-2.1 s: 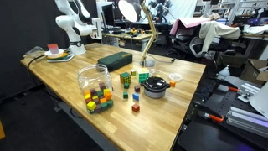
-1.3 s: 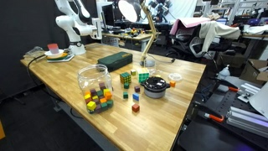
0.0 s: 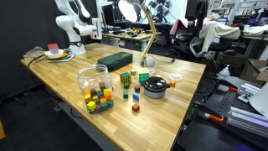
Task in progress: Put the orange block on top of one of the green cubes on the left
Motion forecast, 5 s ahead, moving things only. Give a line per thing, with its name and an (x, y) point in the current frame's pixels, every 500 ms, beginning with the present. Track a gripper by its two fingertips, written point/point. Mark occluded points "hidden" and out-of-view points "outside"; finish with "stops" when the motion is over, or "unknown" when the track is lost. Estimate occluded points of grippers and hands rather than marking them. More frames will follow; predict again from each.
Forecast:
gripper: (198, 30)/(190, 32) (193, 32)/(185, 34) (193, 38)/(186, 41) (190, 53)/(181, 58) (189, 56)/(180, 61) (189, 62)/(181, 67) (184, 67)/(177, 72) (184, 68)/(177, 73) (181, 73)/(173, 77) (180, 77)/(172, 82) (179, 79)/(171, 84)

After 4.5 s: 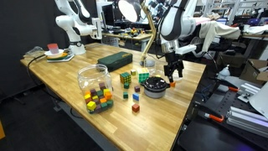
orange block: (173, 84) (173, 84) (172, 84) (172, 84) (170, 78) (165, 68) (159, 66) (156, 66) (147, 68) (137, 70) (134, 70)
gripper: (180, 77)/(172, 82) (179, 79)/(171, 84) (178, 82)/(174, 85) (177, 83)/(174, 85) (175, 79)/(173, 81) (171, 69)/(168, 70) (164, 67)/(161, 68) (164, 66)/(161, 68) (153, 65)/(149, 67) (139, 70)/(136, 72) (139, 70)/(136, 72)

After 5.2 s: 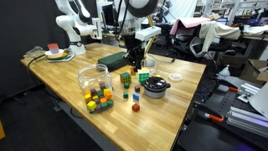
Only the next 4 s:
orange block: (134, 70) (130, 76) (128, 78) (127, 80) (126, 82) stops
gripper: (139, 69)/(136, 72) (135, 74)/(132, 77) (133, 79)/(131, 81) (132, 80)/(130, 82) (131, 81)/(129, 83) (131, 81)/(129, 83) (133, 81)/(130, 84) (133, 77)/(127, 84) (135, 76)/(128, 84)

